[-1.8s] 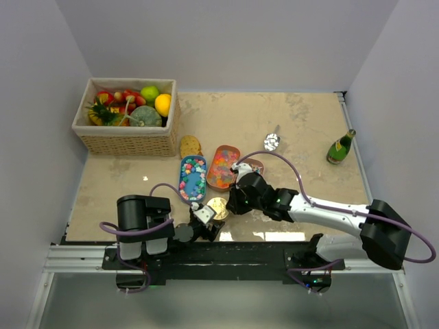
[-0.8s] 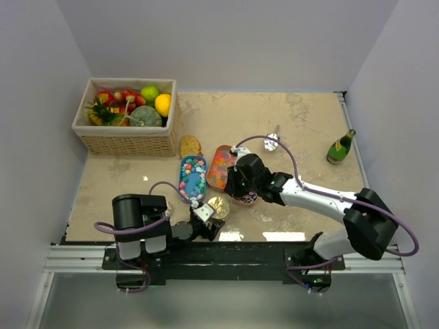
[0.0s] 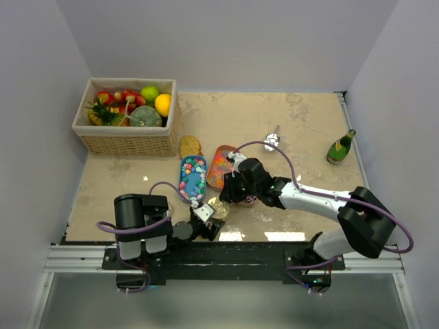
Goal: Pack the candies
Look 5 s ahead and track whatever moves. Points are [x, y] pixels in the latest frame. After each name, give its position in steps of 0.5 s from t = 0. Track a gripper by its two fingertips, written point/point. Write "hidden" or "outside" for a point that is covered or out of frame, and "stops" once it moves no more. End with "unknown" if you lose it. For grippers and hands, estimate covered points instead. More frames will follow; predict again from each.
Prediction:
robot's right gripper: [220, 198]/[223, 196] [224, 200]/[225, 200] [232, 210]/[235, 208] [223, 195]/[231, 192] [220, 198]/[222, 197] [225, 204]/[227, 203] [227, 209]/[235, 205] [221, 201]/[228, 199] [221, 204]/[226, 202] [228, 207]/[229, 207] [221, 193]/[228, 190]

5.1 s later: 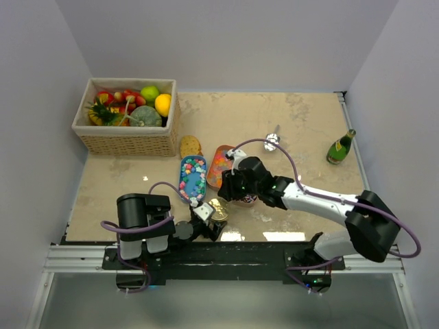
robot's left gripper: [212, 208]/[227, 222] [212, 208]/[227, 222] [212, 208]/[227, 222] [212, 208]/[227, 221] [212, 208]/[227, 222] [213, 208]/[228, 223] [213, 207]/[229, 224] [211, 206]/[227, 221] [206, 211]/[221, 218] [199, 214]/[215, 221] [205, 215]/[216, 219]
robot's right gripper: [219, 193]/[225, 191] [218, 198]/[220, 197] [223, 201]/[224, 200] [230, 212]/[232, 211] [220, 206]/[229, 201] [219, 214]/[228, 208] [219, 208]/[229, 202] [219, 206]/[229, 200] [225, 203]/[235, 198] [226, 212]/[233, 207] [223, 215]/[228, 211]

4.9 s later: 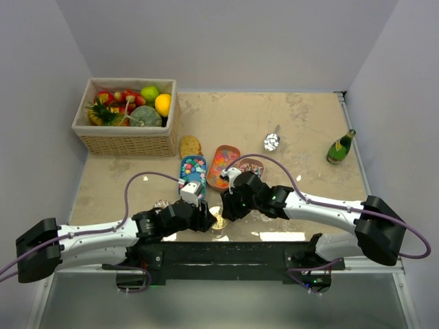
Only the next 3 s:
robot's left gripper: [204, 215]/[215, 219] [213, 211]/[221, 213] [212, 203]/[224, 207] [192, 199]/[212, 205] [192, 208]/[202, 211] [193, 211]/[206, 215] [172, 199]/[196, 201]
robot's right gripper: [223, 215]/[229, 211] [223, 209]/[228, 206] [229, 204]/[235, 201] [235, 206]/[236, 205] [230, 231]/[230, 231] [227, 222]/[227, 222] [236, 198]/[258, 191]

